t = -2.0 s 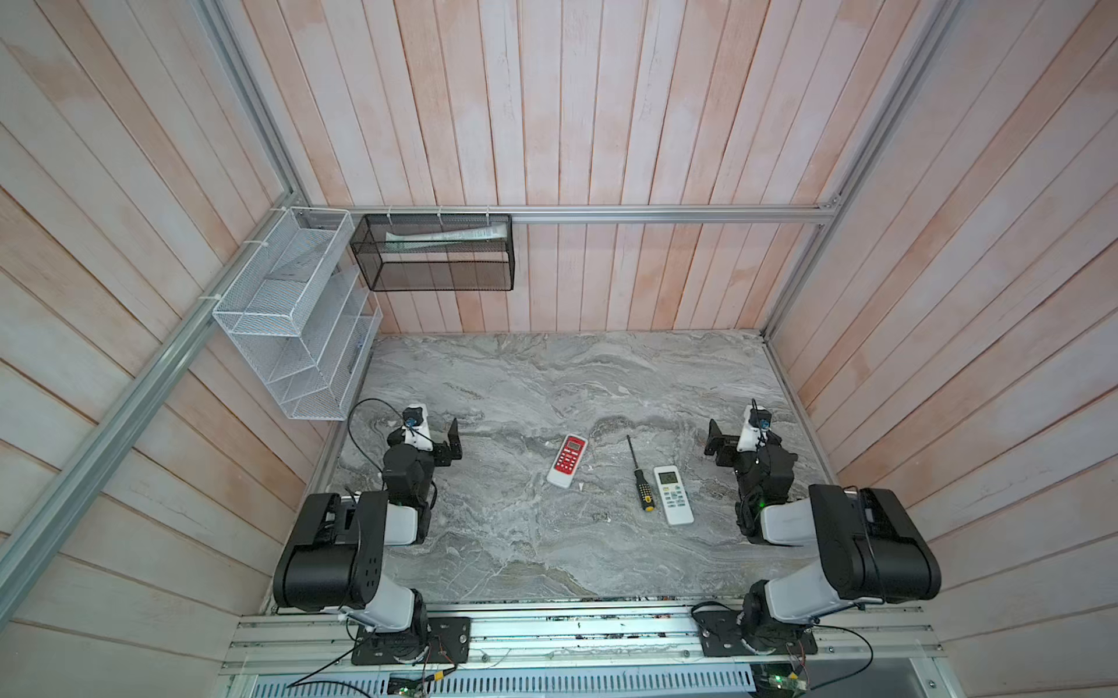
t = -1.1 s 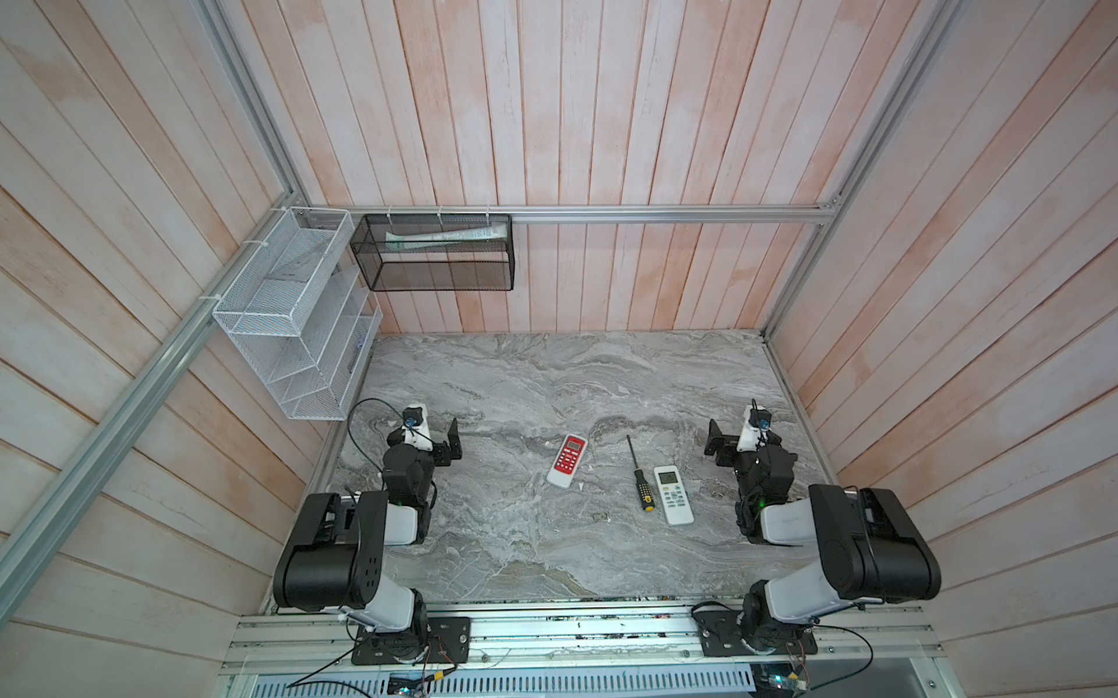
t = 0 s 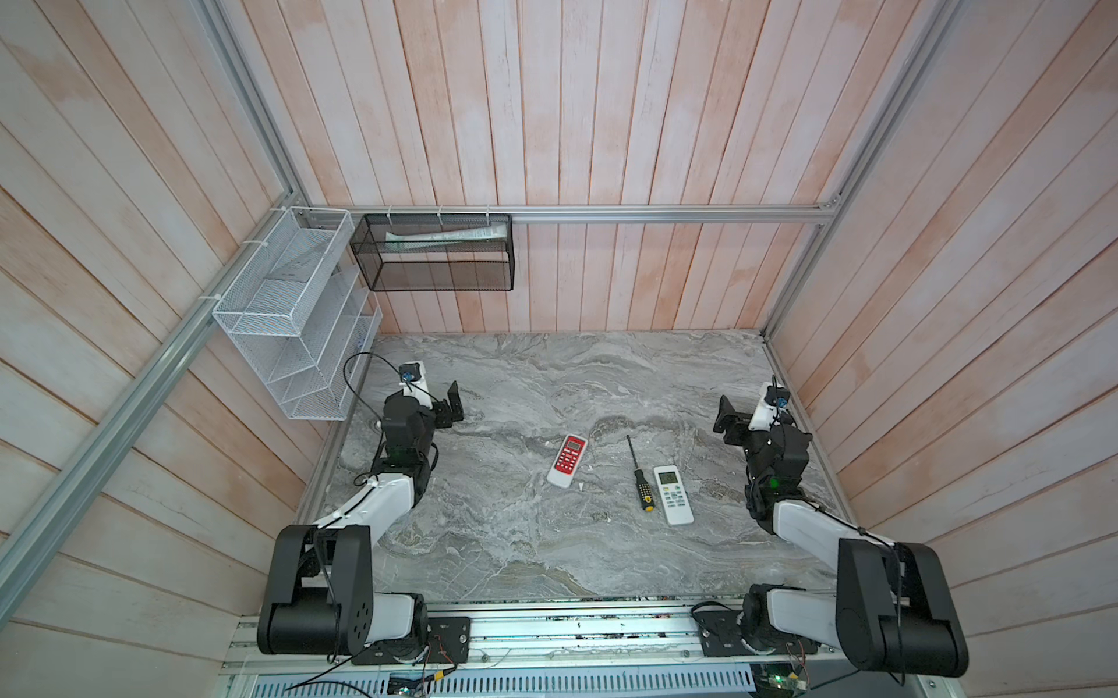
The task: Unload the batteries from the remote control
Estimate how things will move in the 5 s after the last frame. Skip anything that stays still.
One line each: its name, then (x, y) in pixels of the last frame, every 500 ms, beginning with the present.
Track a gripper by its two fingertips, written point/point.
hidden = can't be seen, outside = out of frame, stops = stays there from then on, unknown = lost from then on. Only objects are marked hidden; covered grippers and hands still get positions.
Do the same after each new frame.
red and white remote control: (568, 459) (568, 459) (568, 459) (568, 459) (569, 459) (570, 459) (570, 455) (582, 429) (582, 422) stops
left gripper: (454, 380)/(423, 380) (501, 407)/(468, 404) (547, 434)/(514, 427) (594, 461)/(559, 450) (590, 459)/(557, 449) (585, 457)/(556, 448) (585, 450)/(557, 447) (594, 421)/(571, 421) (594, 412)/(571, 414) (590, 407)/(568, 410) (583, 389)/(569, 401)
right gripper: (723, 394)/(755, 398) (705, 404)/(727, 414) (686, 414)/(699, 429) (667, 424)/(671, 445) (664, 424)/(667, 445) (660, 424)/(664, 445) (641, 431)/(653, 454) (599, 441)/(622, 464) (582, 436)/(603, 445) (580, 431)/(592, 431) (576, 431)/(589, 428)

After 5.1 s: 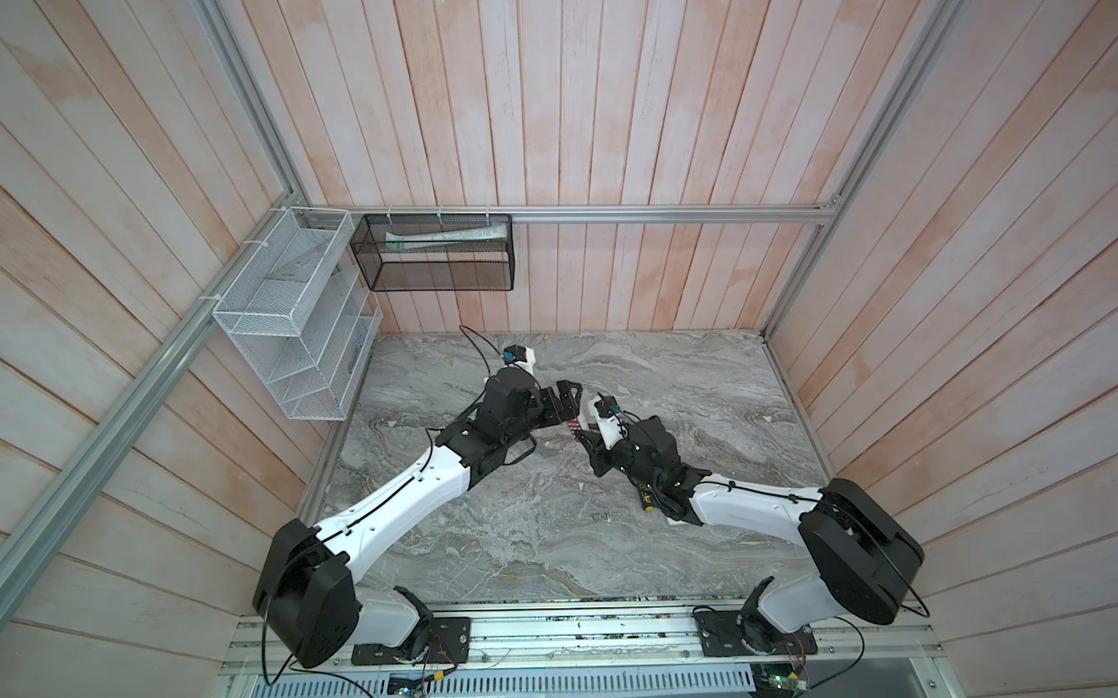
red and white remote control: (580, 419) (571, 435) (566, 433) (562, 431) (561, 431) (561, 431) (560, 428) (540, 424) (529, 430) stops
white battery cover: hidden hidden hidden (585, 435) (585, 435) (585, 435) (584, 432) (565, 427) stops
left gripper: (582, 386)/(570, 400) (538, 398)/(512, 393) (544, 408)/(522, 408) (549, 418)/(532, 424) (552, 421)/(541, 428) (550, 422)/(545, 428) (549, 419)/(544, 425) (531, 417)/(526, 424) (520, 423)/(514, 431) stops
right gripper: (575, 431)/(589, 428) (575, 433)/(571, 443) (572, 430)/(570, 441) (568, 426)/(570, 438) (567, 425)/(570, 438) (566, 424)/(570, 438) (568, 423)/(567, 439) (588, 414)/(571, 440) (585, 416)/(589, 441) (569, 418)/(584, 436) (557, 414)/(564, 426)

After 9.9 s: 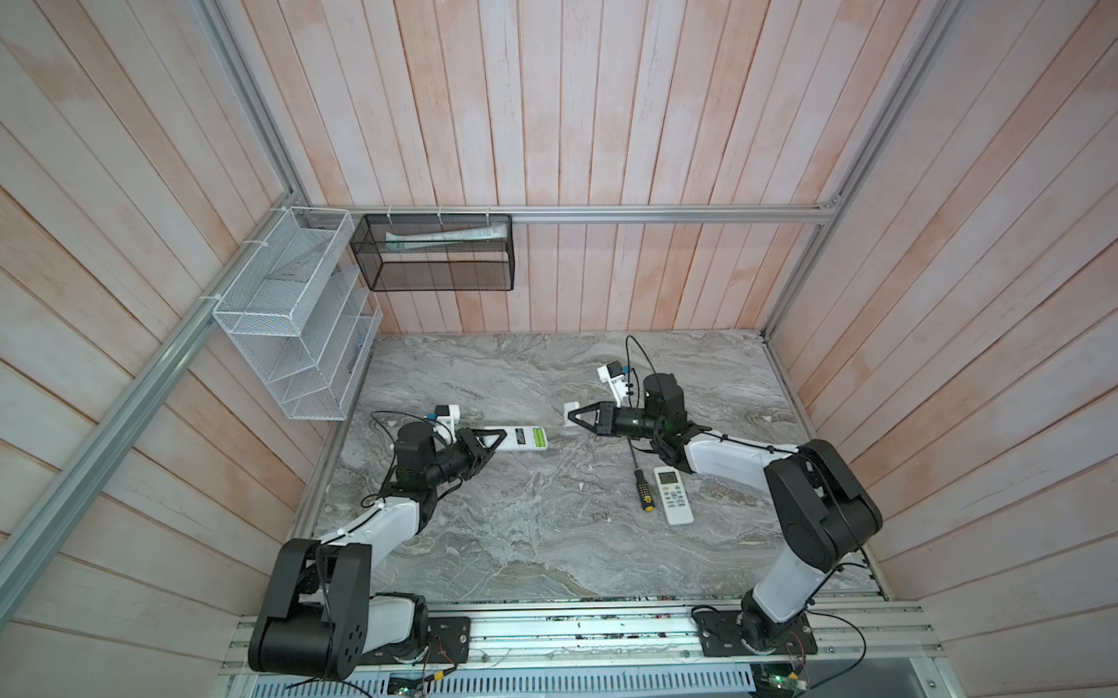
red and white remote control: (515, 438) (519, 443) (519, 447) (520, 451) (524, 456) (529, 457) (531, 457) (532, 457) (538, 460) (553, 469) (557, 466)
left gripper: (507, 433)/(501, 440) (510, 436)/(505, 445) (510, 440)/(505, 447) (513, 444)/(508, 451) (516, 447)/(511, 454) (522, 448)/(517, 455) (524, 447)/(519, 455) (523, 443)/(519, 453) (510, 427)/(516, 441) (481, 418)/(504, 427) (477, 421)/(501, 429)
right gripper: (568, 414)/(571, 419) (564, 428)/(570, 433) (570, 431)/(573, 436) (580, 423)/(596, 439) (552, 463)/(581, 479) (531, 465)/(548, 467) (528, 471)/(541, 461) (528, 469)/(540, 459) (532, 473)/(546, 462) (545, 480)/(563, 468) (547, 475)/(566, 462)

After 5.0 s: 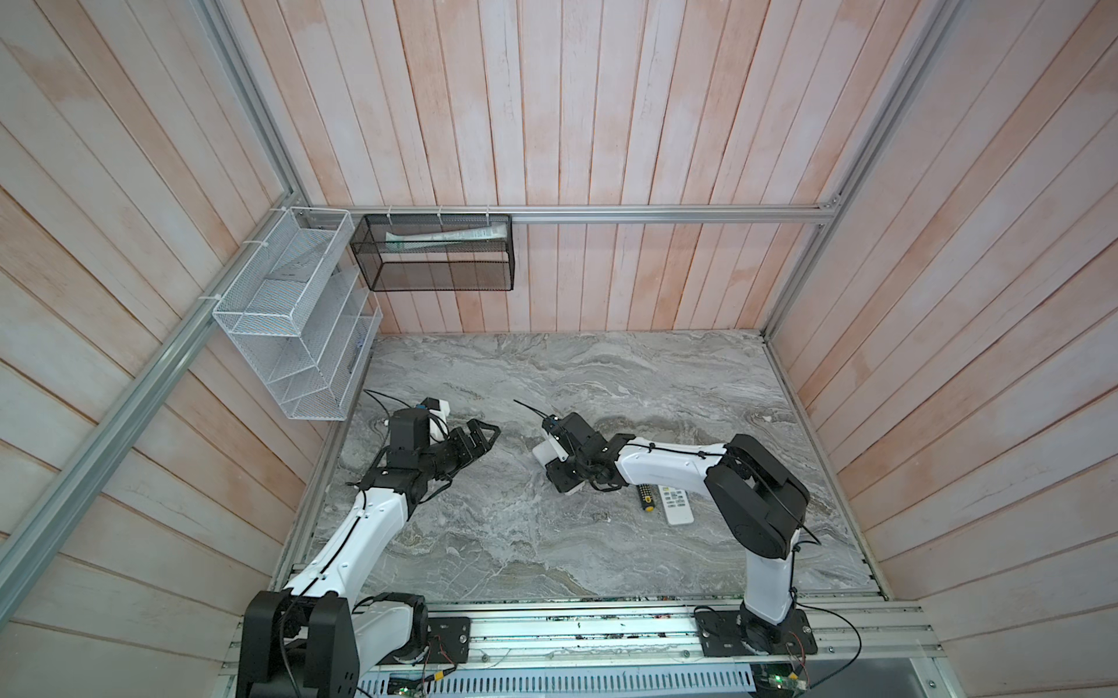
left gripper: (477, 421)/(501, 429) (477, 422)/(501, 431) (477, 424)/(501, 433) (477, 424)/(501, 433) (477, 424)/(501, 433) (478, 425)/(502, 433) (483, 426)/(507, 435) (498, 426)/(521, 438) stops
right gripper: (547, 475)/(566, 462) (543, 475)/(564, 462) (540, 473)/(562, 461) (541, 479)/(565, 467) (543, 492)/(569, 481) (551, 484)/(576, 485) (586, 466)/(606, 480) (629, 494)/(652, 496) stops

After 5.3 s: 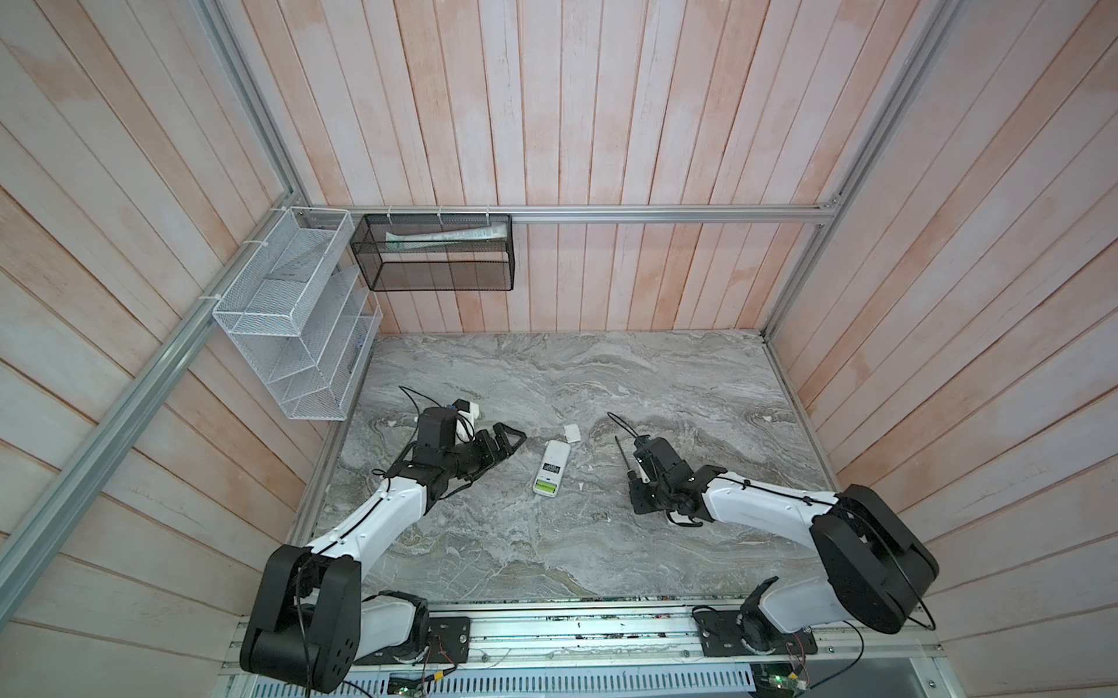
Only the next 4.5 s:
black and yellow screwdriver: (634, 475) (591, 454) (561, 449) (547, 457) stops
left gripper: (501, 422)/(526, 435) (508, 414)/(536, 423) (519, 413)/(542, 419) (530, 418)/(540, 421) (529, 423)/(535, 427) (522, 432)/(527, 437) stops
right gripper: (634, 499)/(648, 494) (596, 477)/(609, 472) (567, 469)/(578, 463) (552, 474)/(564, 466) (550, 475)/(565, 463) (555, 474)/(576, 456) (561, 497)/(579, 465) (555, 489)/(566, 455) (548, 484)/(555, 459) (547, 476)/(552, 460)

